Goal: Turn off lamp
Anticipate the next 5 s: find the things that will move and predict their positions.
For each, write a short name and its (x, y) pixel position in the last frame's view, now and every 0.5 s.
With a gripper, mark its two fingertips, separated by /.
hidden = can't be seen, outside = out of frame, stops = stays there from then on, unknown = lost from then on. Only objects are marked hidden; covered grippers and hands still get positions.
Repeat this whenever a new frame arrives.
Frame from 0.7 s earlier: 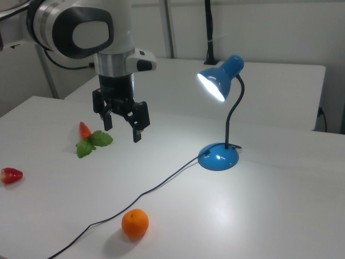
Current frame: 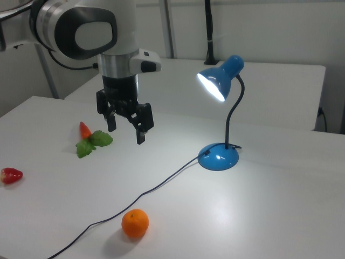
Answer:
gripper: (141, 142)/(115, 131) (136, 144)/(122, 138) (137, 137)/(134, 135) (169, 135)/(166, 133) (185, 140)/(183, 139) (194, 144)/(192, 142) (198, 145)/(196, 143) (204, 148)/(202, 146) (207, 151)/(205, 150) (208, 152)/(206, 150) (207, 154)/(205, 152)

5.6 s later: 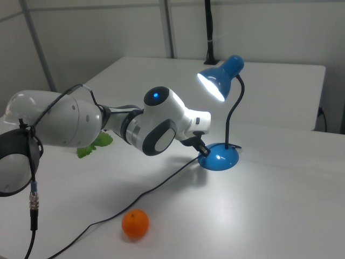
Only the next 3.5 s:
gripper: (207, 154)/(205, 153) (206, 155)/(204, 153) (205, 155)/(203, 154) (191, 150)/(189, 148) (166, 147)/(161, 144) (149, 144)/(133, 138) (138, 136)/(113, 128) (131, 138)/(106, 129)

